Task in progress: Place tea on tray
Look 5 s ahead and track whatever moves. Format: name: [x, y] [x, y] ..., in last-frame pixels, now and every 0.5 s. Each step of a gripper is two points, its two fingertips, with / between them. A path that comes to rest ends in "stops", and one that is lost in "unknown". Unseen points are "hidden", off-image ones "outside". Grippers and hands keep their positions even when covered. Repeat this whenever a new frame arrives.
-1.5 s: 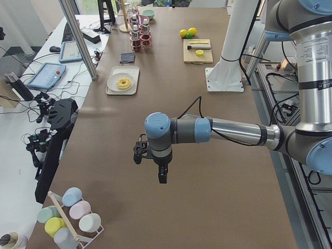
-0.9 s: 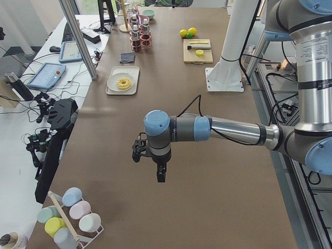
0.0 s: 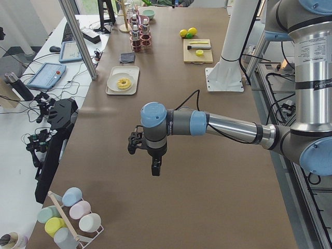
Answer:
robot's left gripper: [157, 174]/[160, 156] [153, 171]/[157, 154] [146, 167]/[151, 150] [138, 150]/[147, 134] [128, 136]/[139, 122] [126, 129]/[138, 116] stops
robot's right gripper: [174, 9]/[175, 5] [174, 9]/[175, 5] [174, 9]/[174, 5] [170, 7]/[169, 2] [162, 5]/[162, 0] [153, 12]/[154, 8] [148, 18]/[150, 13] [145, 22]/[146, 18] [145, 23]/[145, 19] [145, 23]/[146, 21] [146, 24]/[146, 22]

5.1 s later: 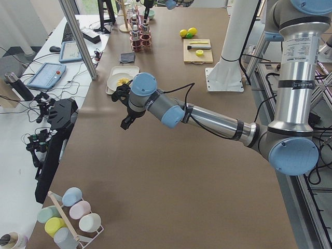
tea bottle with white cap: [146, 34] [145, 27] [145, 22] [150, 25] [156, 32] [162, 54] [166, 70] [165, 72] stops
robot's left gripper: [127, 127]/[138, 114] [127, 127]/[138, 114] [127, 126]/[139, 114] [127, 125]/[139, 112] [126, 122]/[138, 110] [127, 122]/[138, 109] [128, 122]/[139, 109] [128, 122]/[139, 109] [128, 121]/[139, 108] [126, 115]/[136, 102] [133, 86]/[141, 74]
robot's right gripper: [146, 24]/[146, 22] [145, 20]/[145, 19] [144, 11]/[144, 9] [147, 5]/[148, 4] [153, 19]/[155, 17] [162, 43]/[164, 41] [165, 60]/[167, 58] [164, 62]/[166, 60] [164, 63]/[166, 60] [159, 57]/[164, 51] [157, 39]/[161, 33]

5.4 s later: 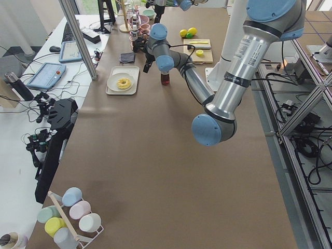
tea bottle with white cap: [165, 72] [165, 72] [165, 72] [165, 72] [165, 72] [165, 72] [165, 72] [165, 72] [165, 72] [158, 65] [150, 58]
robot's left gripper: [146, 72]/[151, 60] [160, 61]/[164, 51] [167, 61]/[169, 53] [167, 62]/[169, 55] [165, 62]/[166, 55] [162, 63]/[163, 56] [161, 64]/[162, 57] [161, 64]/[163, 58] [161, 63]/[162, 60] [159, 60]/[160, 57] [148, 50]/[149, 48]
robot's right gripper: [156, 31]/[159, 26] [161, 22]/[162, 17] [165, 16]/[164, 12] stops

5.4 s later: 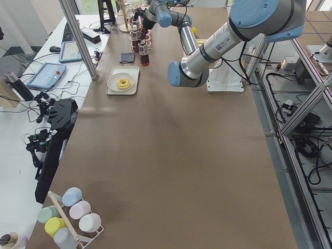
tea bottle with white cap: [144, 52] [131, 50] [128, 54] [126, 59] [125, 60] stops
robot's left gripper: [139, 43]/[140, 40] [125, 40]/[126, 38] [121, 45]/[122, 43] [120, 48]/[121, 46] [121, 51]/[122, 49] [118, 51]/[122, 46] [111, 53]/[116, 45] [110, 79]/[117, 70] [104, 128]/[116, 117] [131, 179]/[142, 165] [149, 192]/[158, 176]
robot's right gripper: [165, 14]/[165, 11] [166, 14]/[166, 10] [166, 14]/[167, 10] [166, 14]/[167, 10] [167, 14]/[167, 11] [167, 14]/[167, 11] [167, 14]/[168, 10] [171, 11]/[172, 7] [174, 5]/outside [176, 4]/outside [176, 6]/[176, 1]

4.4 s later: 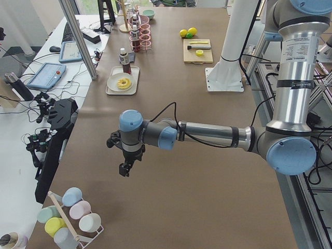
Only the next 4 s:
robot's left gripper: [127, 175]/[139, 161] [148, 193]/[157, 177] [150, 190]/[158, 172] [153, 193]/[159, 175] [154, 194]/[160, 176] [155, 196]/[162, 177] stops

